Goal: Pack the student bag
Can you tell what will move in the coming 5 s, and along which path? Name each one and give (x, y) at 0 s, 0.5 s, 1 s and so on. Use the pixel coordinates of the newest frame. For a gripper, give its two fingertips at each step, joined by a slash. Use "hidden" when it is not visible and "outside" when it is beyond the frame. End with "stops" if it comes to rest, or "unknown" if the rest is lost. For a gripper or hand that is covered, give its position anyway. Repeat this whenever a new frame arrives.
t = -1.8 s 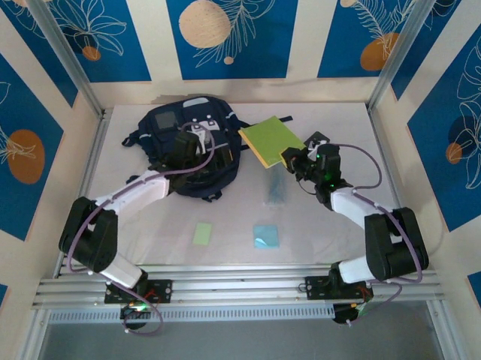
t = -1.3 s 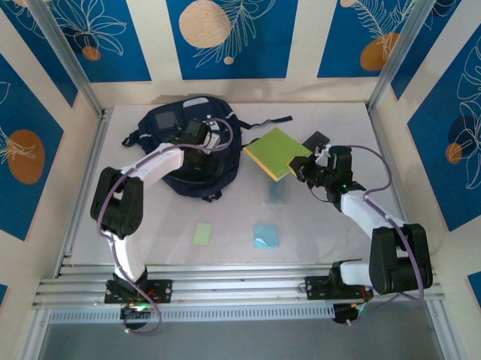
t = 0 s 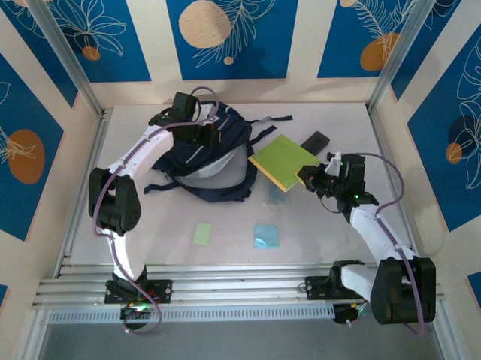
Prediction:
navy backpack: (205, 151) (211, 152) (214, 153) (219, 154) (223, 155) (223, 155) (225, 154) (228, 152) (227, 150) (228, 149) (231, 146)
green and yellow notebook: (284, 162) (240, 148) hidden hidden hidden hidden hidden hidden hidden hidden hidden
robot's left gripper: (219, 139)/(219, 139) (227, 130)/(227, 130) (230, 131)/(230, 131) (236, 132)/(237, 132) (210, 155)/(220, 149) (179, 180)/(189, 171) (188, 169)/(188, 169) (195, 168)/(195, 168) (196, 169)/(196, 169) (197, 168)/(197, 168) (200, 164)/(200, 164)
robot's right gripper: (295, 172)/(296, 173) (249, 160)/(250, 160) (222, 152)/(224, 156) (255, 159)/(264, 170) (251, 176)/(270, 184) (228, 191)/(246, 195) (209, 199)/(224, 200) (197, 193)/(208, 193) (200, 182)/(214, 183) (206, 184)/(207, 184) (219, 193)/(221, 193)

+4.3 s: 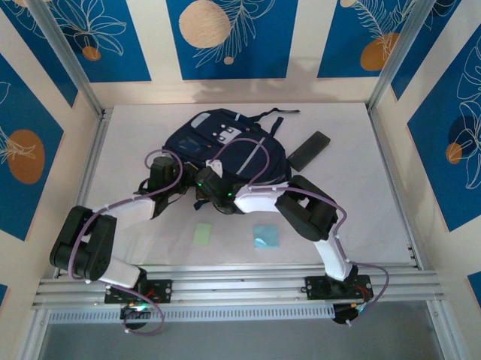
navy backpack: (227, 150) (230, 147) (232, 146) (230, 148) (224, 148) (222, 153) (212, 151) (202, 147) (199, 144) (200, 143) (198, 150)
clear packet of blue pens: hidden (271, 182) (271, 182) (264, 188) (259, 192) (252, 200) (248, 205) stops
robot's left gripper: (196, 169)/(196, 169) (200, 164)/(200, 164) (196, 163)/(197, 162) (186, 159)/(198, 147) (212, 186)/(221, 176) (214, 183)/(215, 182) (194, 176)/(195, 175) (167, 174)/(183, 160) (182, 195)/(192, 173) (193, 180)/(194, 179) (189, 186)/(190, 185)
robot's right gripper: (203, 182)/(205, 182) (214, 189)/(216, 189) (233, 202)/(234, 202) (238, 203)/(239, 203) (222, 203)/(223, 203) (248, 212)/(249, 212) (262, 193)/(263, 193) (221, 186)/(222, 187) (207, 180)/(208, 181) (211, 191)/(212, 191) (246, 175)/(247, 175)

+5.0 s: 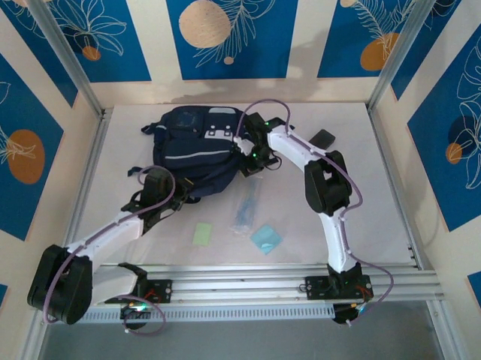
navy backpack: (198, 150) (198, 152) (199, 151) (198, 156) (200, 155) (202, 153) (211, 150) (218, 148) (221, 147) (224, 147) (225, 147)
clear packet of blue pens: (247, 205) (247, 205) (247, 205) (247, 205) (247, 205) (247, 205) (244, 214) (242, 220) stops
robot's left gripper: (190, 186)/(190, 185) (187, 193)/(188, 191) (183, 189)/(184, 188) (183, 198)/(184, 197) (180, 198)/(181, 197) (179, 195)/(181, 194) (170, 172)/(172, 171) (165, 163)/(178, 154) (175, 166)/(187, 157) (183, 164)/(195, 154) (184, 161)/(195, 152)
robot's right gripper: (246, 175)/(247, 175) (250, 162)/(251, 162) (248, 162)/(249, 162) (247, 146)/(257, 146) (235, 136)/(246, 137) (239, 141)/(240, 141) (252, 157)/(253, 157) (240, 176)/(247, 177) (225, 165)/(235, 163) (226, 173)/(237, 170) (223, 176)/(233, 173)

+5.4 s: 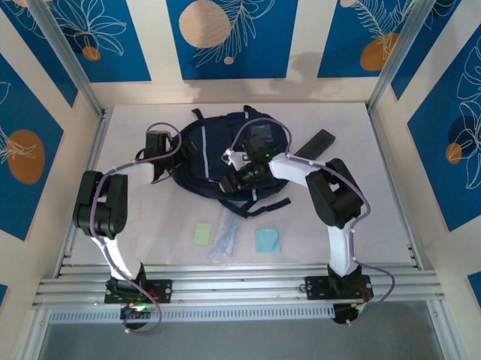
navy backpack: (230, 156) (229, 159) (228, 159) (228, 159) (228, 159) (228, 159) (228, 159) (230, 158) (233, 155) (232, 145) (230, 143)
robot's left gripper: (184, 159)/(194, 150) (182, 160)/(194, 151) (207, 172)/(223, 170) (229, 181)/(241, 183) (225, 190)/(234, 192) (226, 195)/(231, 196) (229, 194)/(229, 194) (235, 189)/(235, 189) (225, 188)/(225, 188) (195, 177)/(195, 177) (218, 170)/(218, 170)
robot's right gripper: (221, 188)/(226, 185) (233, 181)/(242, 179) (272, 182)/(289, 189) (278, 179)/(294, 188) (277, 180)/(293, 188) (277, 180)/(293, 188) (277, 180)/(293, 189) (261, 190)/(275, 203) (263, 185)/(264, 185) (267, 167)/(267, 167) (268, 139)/(277, 147)

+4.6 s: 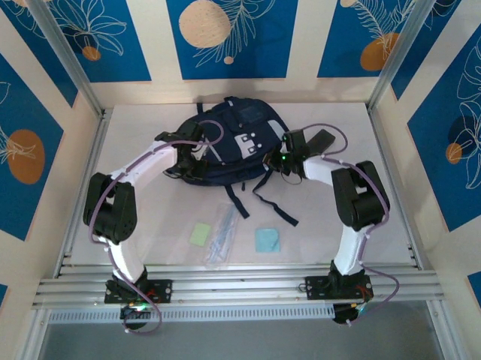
navy backpack: (232, 143) (229, 143) (238, 145) (241, 146) (243, 146) (243, 146) (246, 145) (250, 144) stops
robot's left gripper: (198, 176)/(198, 176) (224, 167)/(224, 167) (244, 168)/(244, 168) (225, 172)/(225, 172) (193, 157)/(194, 157) (206, 165)/(206, 165) (240, 163)/(240, 163) (249, 156)/(250, 156) (249, 160)/(249, 160) (228, 160)/(228, 160) (231, 165)/(231, 165)
robot's right gripper: (267, 160)/(267, 160) (270, 141)/(280, 151) (249, 158)/(254, 170) (252, 165)/(253, 166) (260, 167)/(260, 167) (271, 152)/(272, 153) (283, 145)/(292, 161) (269, 177)/(278, 198) (263, 181)/(264, 183) (265, 176)/(266, 177) (267, 178)/(268, 180)

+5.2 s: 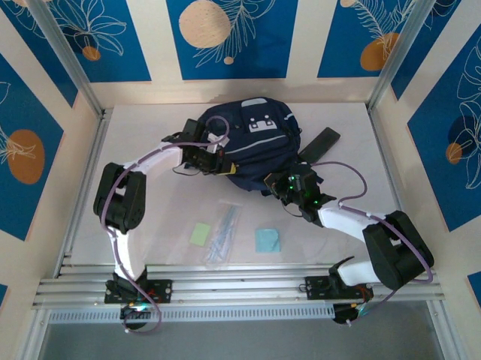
navy backpack: (252, 142) (252, 144) (253, 146) (254, 147) (254, 148) (255, 148) (255, 149) (255, 150) (254, 150) (253, 150) (251, 153)
robot's left gripper: (233, 171)/(233, 171) (220, 164)/(220, 164) (210, 163)/(210, 162) (228, 169)/(238, 169) (236, 177)/(243, 179) (233, 178)/(240, 181) (243, 186)/(244, 186) (242, 183)/(242, 183) (245, 179)/(245, 179) (233, 178)/(233, 178) (211, 157)/(211, 157)
robot's right gripper: (267, 179)/(268, 181) (268, 177)/(269, 178) (272, 182)/(273, 183) (272, 184)/(273, 185) (273, 184)/(274, 186) (273, 184)/(274, 185) (274, 184)/(275, 186) (286, 171)/(293, 183) (266, 161)/(273, 173) (265, 160)/(266, 161) (262, 157)/(262, 157)

